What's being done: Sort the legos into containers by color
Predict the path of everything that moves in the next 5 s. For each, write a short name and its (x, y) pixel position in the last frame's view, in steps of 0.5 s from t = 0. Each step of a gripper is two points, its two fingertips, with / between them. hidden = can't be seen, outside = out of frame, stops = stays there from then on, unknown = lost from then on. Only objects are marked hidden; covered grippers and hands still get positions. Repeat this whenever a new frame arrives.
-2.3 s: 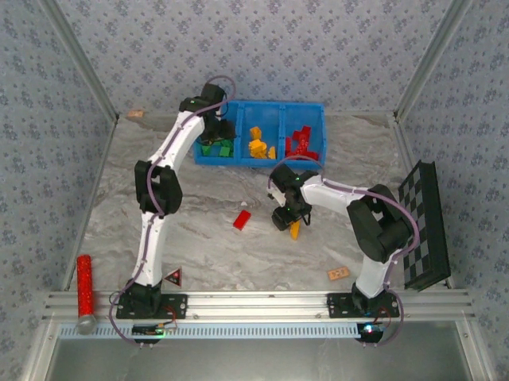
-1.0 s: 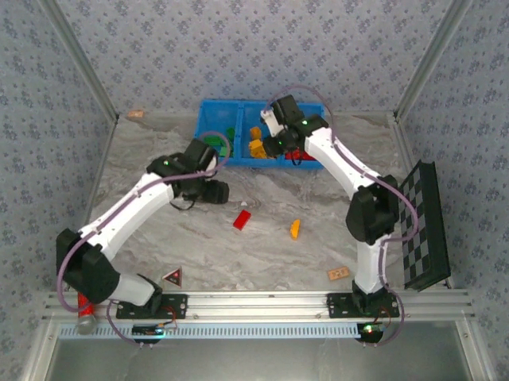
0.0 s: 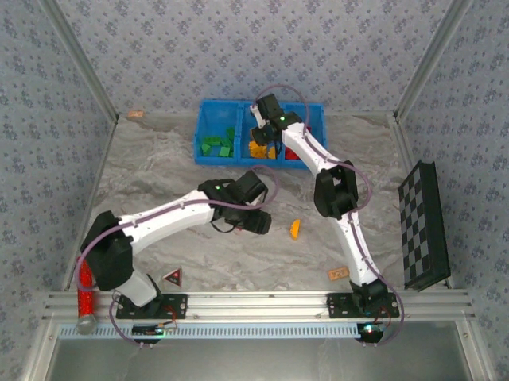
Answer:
yellow curved brick: (295, 229) (295, 229) (295, 229) (295, 229) (296, 230) (291, 225) (272, 186) (255, 142) (257, 145) (261, 150) (262, 151)
robot's left gripper: (244, 221)/(264, 226) (262, 224)/(282, 232) (279, 223)/(297, 232) (284, 228)/(302, 238) (286, 229)/(299, 238) (287, 231)/(293, 235) (270, 180)/(275, 182) (253, 136)/(258, 136) (254, 142)/(259, 142) (253, 141)/(264, 140) (248, 119)/(261, 118)
robot's right gripper: (259, 137)/(267, 134) (257, 135)/(270, 129) (264, 112)/(282, 104) (304, 119)/(330, 111) (338, 155)/(367, 151) (340, 186)/(367, 188) (324, 209)/(347, 214) (287, 221)/(309, 222) (256, 222)/(277, 217) (244, 218)/(265, 211) (234, 225)/(257, 222)

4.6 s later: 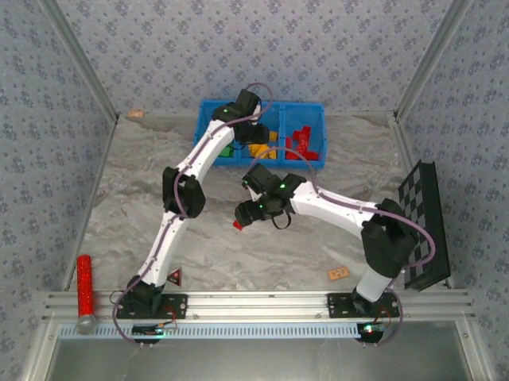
red rectangular brick: (242, 220) (242, 220) (242, 220) (248, 218) hidden hidden hidden (301, 147) (303, 149) stops
robot's left gripper: (253, 141)/(264, 140) (243, 112)/(257, 111) (219, 120)/(235, 121) (198, 136)/(214, 136) (188, 154)/(205, 153) (183, 178)/(200, 177) (186, 179)/(203, 177) (187, 185)/(203, 182) (181, 185)/(199, 183) (155, 173)/(182, 172) (143, 189)/(171, 190)
robot's right gripper: (242, 219)/(263, 212) (233, 227)/(256, 224) (230, 221)/(254, 221) (243, 223)/(255, 222) (274, 224)/(282, 223) (304, 172)/(313, 170) (302, 138)/(310, 136) (304, 143)/(312, 141) (301, 146)/(316, 141) (291, 137)/(320, 127) (304, 160)/(332, 152)

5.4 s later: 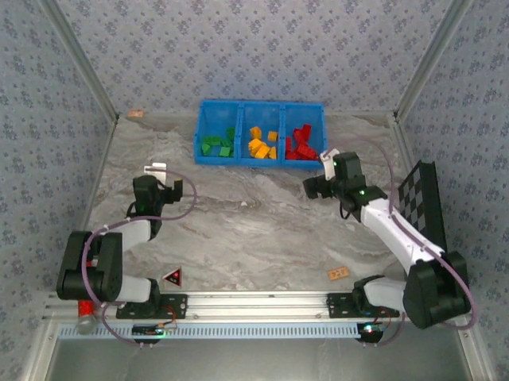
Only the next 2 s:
robot's right gripper: (310, 182)/(337, 173) (342, 194)/(371, 194) (337, 186)/(364, 186) stops

